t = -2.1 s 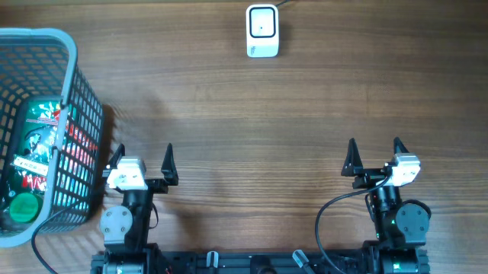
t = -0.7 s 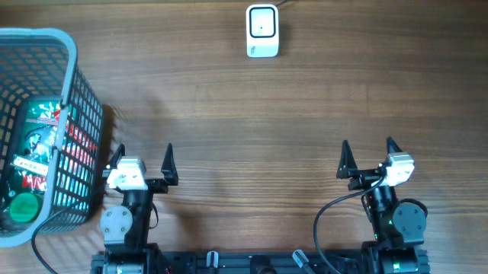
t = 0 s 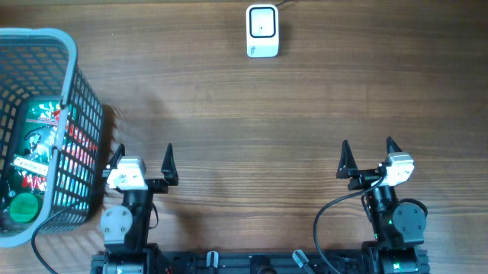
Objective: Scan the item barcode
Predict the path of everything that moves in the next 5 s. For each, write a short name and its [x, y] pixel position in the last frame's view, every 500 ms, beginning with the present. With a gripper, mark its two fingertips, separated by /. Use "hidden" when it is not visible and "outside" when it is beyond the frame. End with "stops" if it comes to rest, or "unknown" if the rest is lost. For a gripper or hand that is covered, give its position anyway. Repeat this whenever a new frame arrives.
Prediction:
robot's left gripper: [126, 145]/[167, 145] [126, 145]/[167, 145] [122, 145]/[164, 144] [127, 131]/[172, 138] [109, 92]/[157, 90] outside outside [18, 210]/outside [30, 216]/[2, 196] [30, 219]/[8, 193] [39, 223]/[20, 197]

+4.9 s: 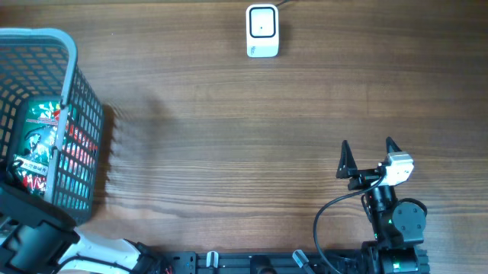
robot's left gripper: [35, 222]/[16, 196] [49, 224]/[35, 202] [37, 213]/[29, 195] [10, 134]/[8, 105] [84, 71]/[95, 38] [199, 91]/[219, 69] [255, 141]/[260, 121] [264, 153]/[272, 121] [215, 124]/[233, 86] [28, 154]/[7, 100] [17, 176]/[3, 137]

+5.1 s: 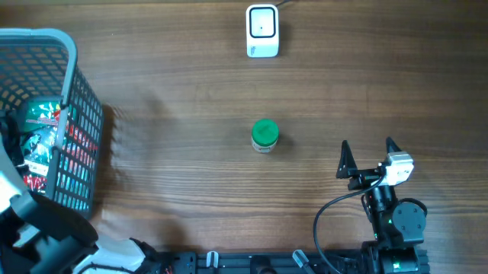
green and white candy stick pack: [30, 165] hidden hidden hidden hidden [192, 113] [198, 122] [209, 130] hidden [205, 123] [205, 123]
robot's left gripper: [16, 174]/[10, 134] [30, 187]/[35, 152] [38, 178]/[41, 165] [21, 167]/[22, 162] [27, 105]/[27, 97] [181, 99]/[187, 94] [195, 118]/[201, 113] [219, 127]/[227, 120] [193, 126]/[220, 104] outside [54, 174]/[50, 140]

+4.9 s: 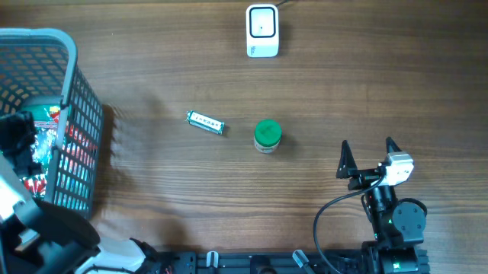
small pink and white packet: [75, 158] [75, 158] [56, 138] [81, 114] [186, 132] [239, 151] stops
teal wipes packet: [73, 185] [73, 185] [73, 185] [73, 185] [73, 185] [73, 185] [73, 185] [73, 185] [73, 185] [60, 172] [40, 103]
robot's left gripper: [39, 169]/[35, 134] [78, 184]/[75, 157] [72, 162]/[72, 162] [38, 121]/[38, 121] [205, 126]/[205, 126] [220, 159]/[242, 131] [34, 139]/[35, 85] [40, 179]/[44, 140] [66, 197]/[75, 169] [69, 186]/[69, 185] [19, 89]/[19, 88]

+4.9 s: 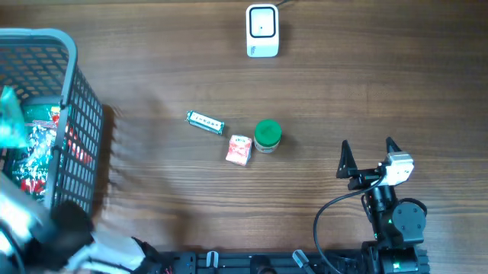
teal wipes packet: [9, 120] [149, 95] [282, 111] [314, 129] [315, 133] stops
red Nescafe stick sachet: [72, 137] [72, 137] [72, 137] [72, 137] [72, 137] [72, 137] [72, 137] [72, 137] [71, 139] [40, 132] [89, 135]
robot's left gripper: outside [238, 50]/[239, 49] [319, 95]/[319, 95] [303, 128]/[330, 117] [210, 100]/[245, 77] outside [37, 165]/[48, 126] [59, 165]/[76, 131] [75, 149]/[75, 149] [27, 124]/[27, 124] [103, 100]/[103, 100]

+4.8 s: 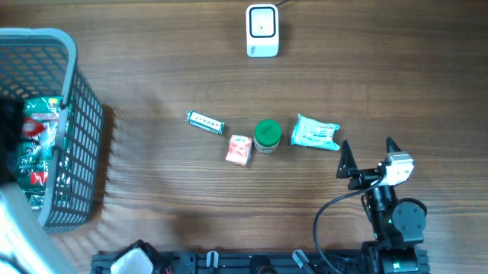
red Nescafe stick sachet: [26, 126] [162, 145] [279, 163] [278, 174] stops
large green 3M gloves bag: [42, 153] [42, 153] [42, 153] [42, 153] [42, 153] [42, 153] [41, 157] [41, 167] [44, 172] [45, 170] [47, 135]
robot's left gripper: [13, 107]/[13, 107] [215, 105]/[215, 105] [278, 170]/[278, 170] [247, 151]/[277, 175] [63, 114]/[93, 72] [25, 162]/[27, 121] [55, 157]/[57, 141] [51, 165]/[54, 154] [67, 195]/[43, 170] [64, 187]/[49, 175] outside

